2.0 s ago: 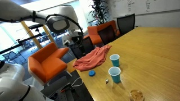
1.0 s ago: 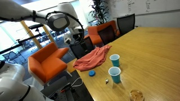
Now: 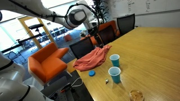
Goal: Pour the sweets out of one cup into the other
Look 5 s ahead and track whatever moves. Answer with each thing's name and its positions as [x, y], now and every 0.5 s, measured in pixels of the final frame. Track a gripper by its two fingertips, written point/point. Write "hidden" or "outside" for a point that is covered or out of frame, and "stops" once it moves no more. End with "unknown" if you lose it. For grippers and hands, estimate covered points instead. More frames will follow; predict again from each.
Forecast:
blue plastic cup: [115, 75] [115, 75] [115, 75] [115, 75] [115, 75] [115, 75] [115, 75] [115, 73] [116, 70] [118, 59] [119, 52]
gripper: [102, 47]/[100, 44] [103, 48]/[100, 45] [104, 54]/[102, 50] [109, 62]/[106, 57] [115, 72]/[112, 65] [117, 79]/[114, 72] [117, 79]/[115, 73] [117, 77]/[116, 76] [118, 73]/[118, 72] [119, 59]/[119, 59] [120, 50]/[119, 50]

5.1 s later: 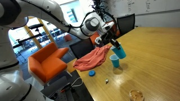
blue plastic cup: [119, 51] [119, 52] [118, 54] [118, 56] [120, 55] [121, 55] [122, 53] [122, 52] [122, 51] stops
gripper: [120, 49]/[119, 49] [119, 49]/[119, 49] [117, 51]/[117, 51] [118, 52]/[118, 53] [119, 51]/[119, 51] [119, 50]/[119, 51] [120, 48]/[120, 49] [120, 46]/[120, 47] stops

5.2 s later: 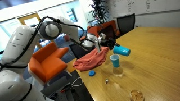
blue plastic cup: [121, 50] [120, 52] [119, 54] [120, 54] [119, 53] [119, 52] [119, 51] [119, 50] [119, 50] [120, 50] [125, 51]
gripper: [119, 46]/[119, 46] [117, 48]/[117, 48] [117, 49]/[117, 50] [118, 50]/[118, 50] [117, 48]/[117, 49] [116, 47]/[116, 48] [117, 47]/[117, 47] [117, 46]/[117, 47] [117, 46]/[117, 46] [117, 46]/[117, 46] [123, 46]/[123, 47]

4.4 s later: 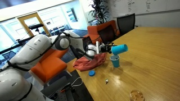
blue plastic cup: [119, 49] [124, 51] [129, 54] [128, 59] [125, 60] [124, 55] [124, 55] [126, 61] [126, 66] [127, 71] [128, 72]
gripper: [117, 46]/[117, 46] [121, 46]/[121, 47] [129, 48]/[129, 49] [129, 54]/[129, 55] [126, 57]/[126, 57] [127, 54]/[127, 54] [126, 55]/[125, 55] [129, 61]/[128, 61] [127, 67]/[127, 66] [128, 71]/[127, 69] [132, 66]/[128, 61]

